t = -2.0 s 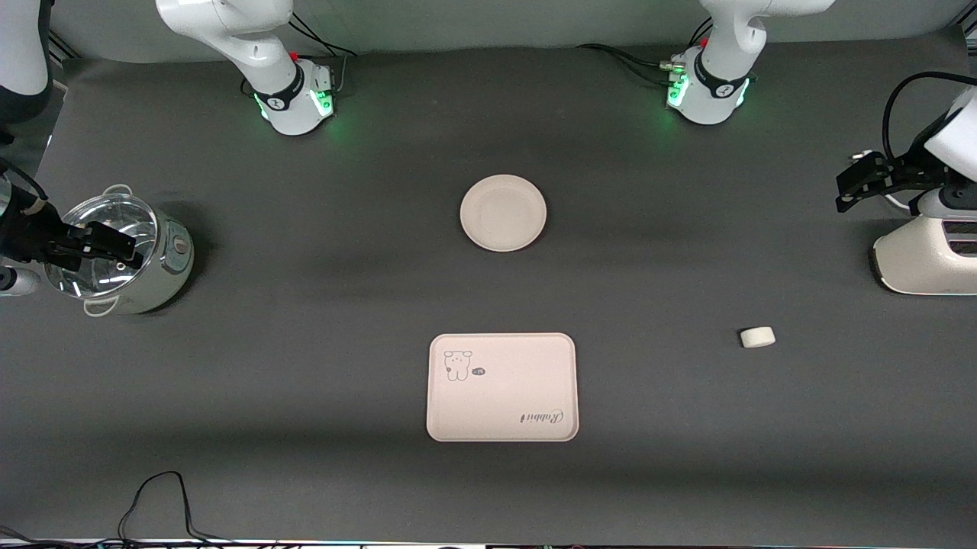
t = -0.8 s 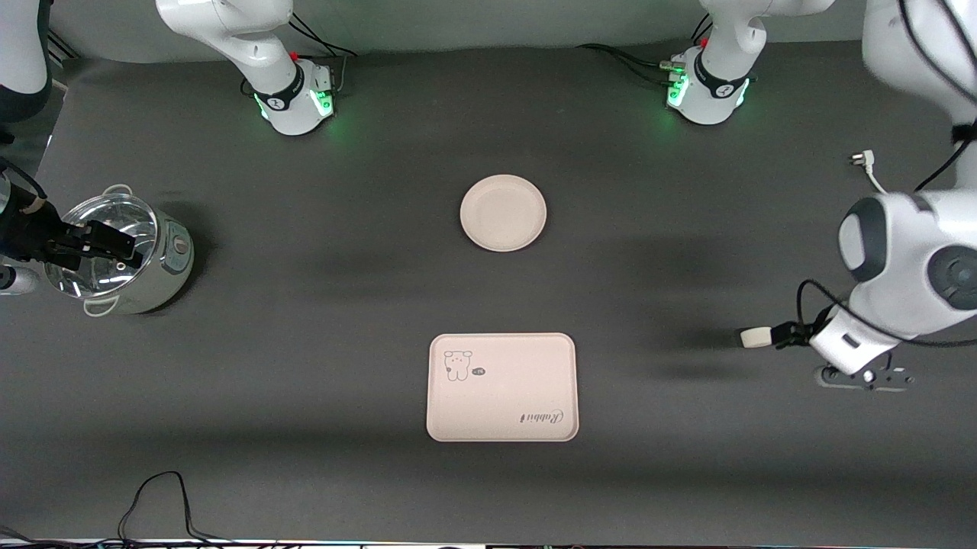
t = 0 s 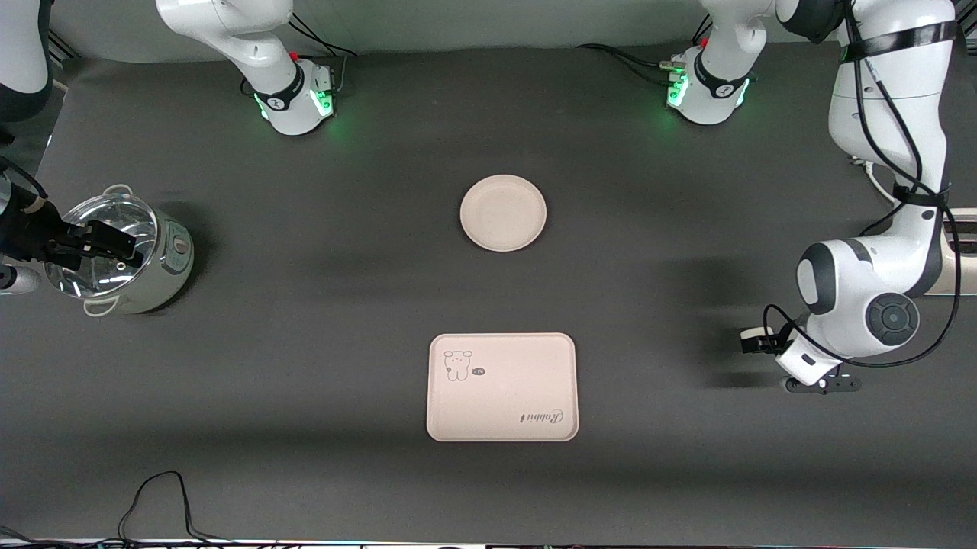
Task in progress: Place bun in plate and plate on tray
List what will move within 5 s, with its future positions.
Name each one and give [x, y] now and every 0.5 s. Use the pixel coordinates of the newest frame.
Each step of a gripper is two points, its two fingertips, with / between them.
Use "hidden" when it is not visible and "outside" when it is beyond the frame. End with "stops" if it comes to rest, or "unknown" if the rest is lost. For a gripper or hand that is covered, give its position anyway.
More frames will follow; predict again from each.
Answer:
white bun: [757, 337] [748, 327] [738, 317] [728, 307] hidden hidden hidden hidden hidden hidden hidden
robot's left gripper: [749, 349]/[791, 347] [742, 339]/[780, 337] [753, 329]/[768, 328] [713, 301]/[722, 301] [549, 230]/[558, 231] [500, 187]/[507, 187] [502, 208]/[508, 208] [499, 216]/[513, 216] [488, 214]/[526, 214] [491, 215]/[528, 215] [498, 231]/[538, 232]

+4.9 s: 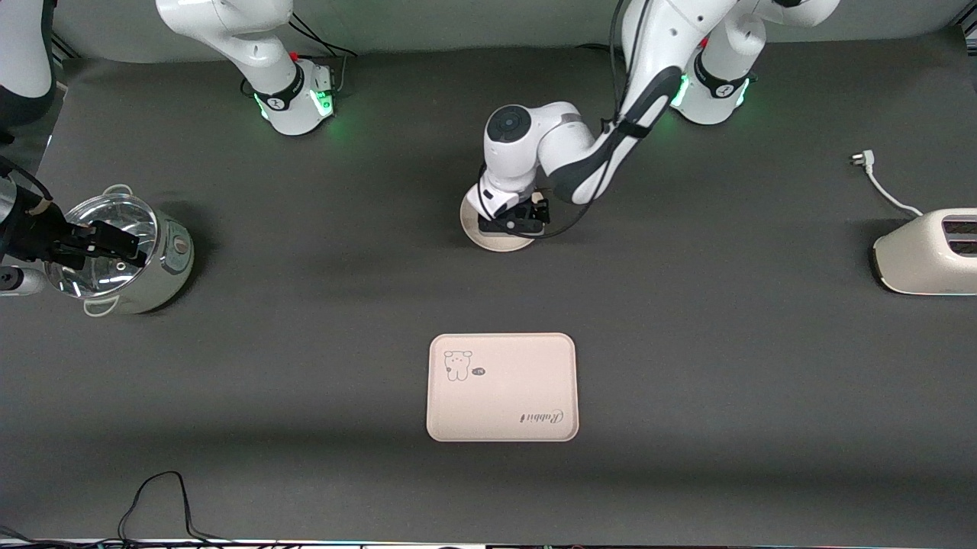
robot's left gripper: [494, 227]/[532, 227] [558, 243]/[606, 240] [738, 260]/[800, 255] [829, 221]/[895, 215] [832, 209]/[896, 204] [834, 216]/[898, 210] [834, 219]/[898, 214] [841, 219]/[906, 213] [853, 223]/[918, 216] stops
robot's right gripper: [85, 264]/[142, 262] [85, 264]/[141, 262] [92, 264]/[148, 260] [141, 244]/[198, 238] [281, 186]/[337, 184] [360, 174]/[409, 167] [395, 166]/[438, 157] [429, 194]/[467, 188] [437, 210]/[473, 207] [437, 214]/[472, 212] [449, 213]/[473, 212]

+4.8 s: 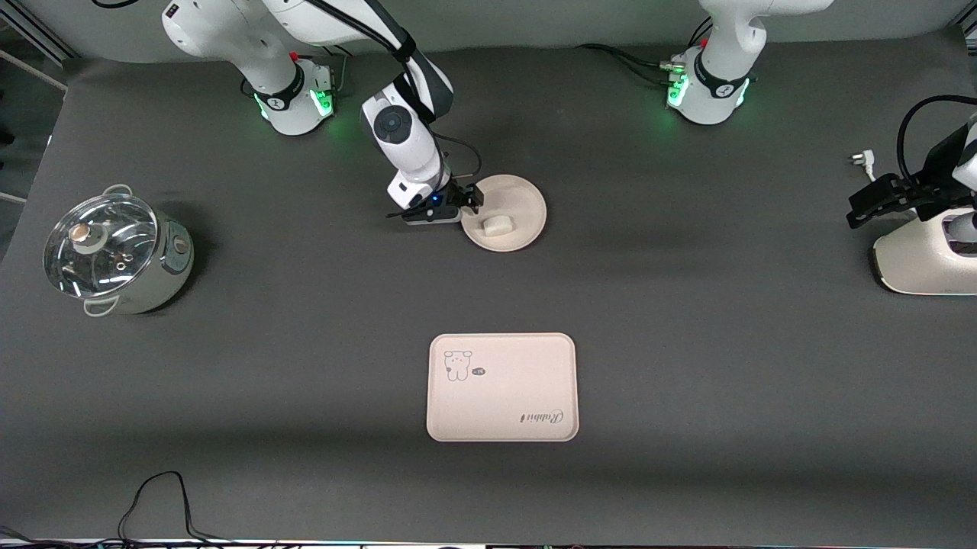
white bun: [498, 226] [499, 225] [500, 225] [501, 224] [499, 216] [493, 256] [506, 341] [506, 394] stops
round beige plate: [502, 212] [504, 212] [505, 212] [507, 212] [505, 202] [501, 242] [514, 325] [513, 378] stops
robot's left gripper: [853, 222]/[918, 216] [850, 223]/[915, 216] [847, 223]/[912, 216] [845, 223]/[909, 217] [838, 225]/[901, 218] [835, 212]/[895, 205] [825, 205]/[885, 198] [826, 183]/[889, 178] [842, 210]/[908, 205] [846, 220]/[912, 212] [821, 225]/[887, 220]
robot's right gripper: [441, 213]/[475, 211] [454, 214]/[471, 213] [461, 213]/[466, 212] [464, 210]/[466, 210] [459, 201]/[460, 201] [451, 240]/[453, 240] [464, 331]/[465, 331] [466, 377]/[467, 377] [463, 377]/[465, 377] [450, 375]/[474, 378] [368, 351]/[413, 356]

